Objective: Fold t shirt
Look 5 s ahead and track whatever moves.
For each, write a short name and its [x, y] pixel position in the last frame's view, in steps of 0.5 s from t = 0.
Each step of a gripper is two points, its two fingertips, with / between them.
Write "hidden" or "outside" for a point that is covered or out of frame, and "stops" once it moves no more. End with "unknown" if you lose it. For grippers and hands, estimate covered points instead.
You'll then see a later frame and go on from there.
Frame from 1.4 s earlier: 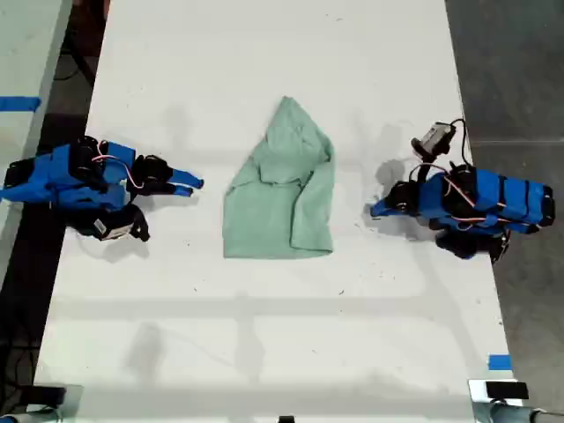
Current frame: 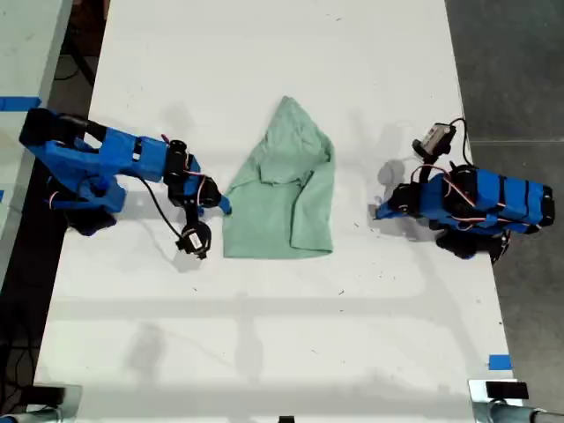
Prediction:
robot's left gripper: [210, 212]/[227, 210] [226, 217]/[238, 218] [224, 212]/[224, 212] [253, 203]/[253, 203] [278, 210]/[298, 213] [219, 150]/[219, 150] [195, 187]/[195, 187] [195, 193]/[196, 191] [194, 197]/[194, 197] [193, 207]/[197, 205] [193, 207]/[197, 205]

